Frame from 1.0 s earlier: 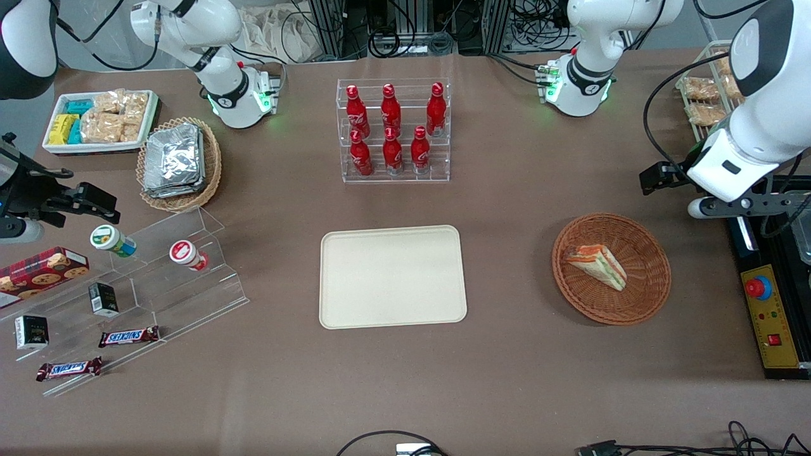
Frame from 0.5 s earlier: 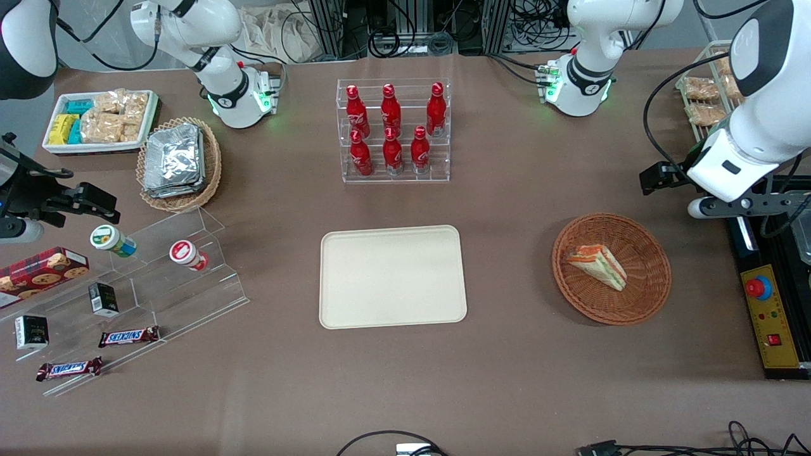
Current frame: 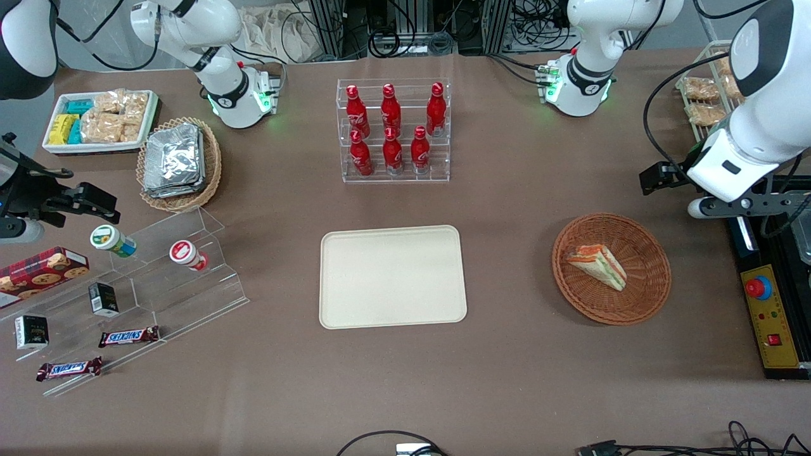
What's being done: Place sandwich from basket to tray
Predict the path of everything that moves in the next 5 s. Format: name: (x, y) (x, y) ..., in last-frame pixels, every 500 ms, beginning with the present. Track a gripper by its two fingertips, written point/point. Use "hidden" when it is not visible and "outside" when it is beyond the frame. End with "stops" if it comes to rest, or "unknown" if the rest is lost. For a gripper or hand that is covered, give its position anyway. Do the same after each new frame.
triangular sandwich: (598, 265) (598, 265) (598, 265) (598, 265) (598, 265) (599, 264) (599, 264) (617, 260) (600, 260) (551, 261) hidden
gripper: (646, 191)/(695, 188) (647, 193)/(695, 186) (636, 216)/(671, 193) (620, 255)/(647, 229) (603, 276)/(627, 250) (590, 275)/(609, 252) (592, 269)/(601, 260) (610, 255)/(618, 254) (599, 255)/(608, 257) (518, 257)/(527, 258) (464, 263)/(471, 263)

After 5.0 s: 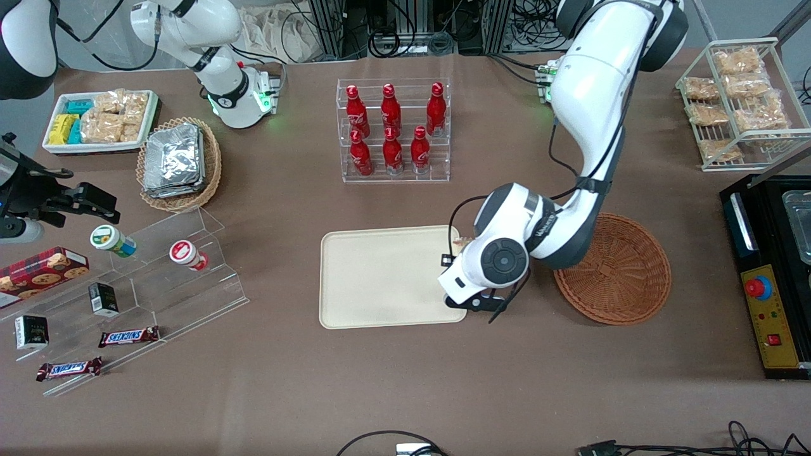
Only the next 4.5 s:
gripper: (461, 263)/(469, 264) (446, 269)/(454, 269) (443, 270)/(450, 270) (436, 268)/(451, 269) (432, 272)/(467, 273) (517, 261)/(561, 254) (611, 212)/(661, 207) (638, 195)/(689, 188) (644, 188)/(693, 183) (649, 189)/(698, 184)

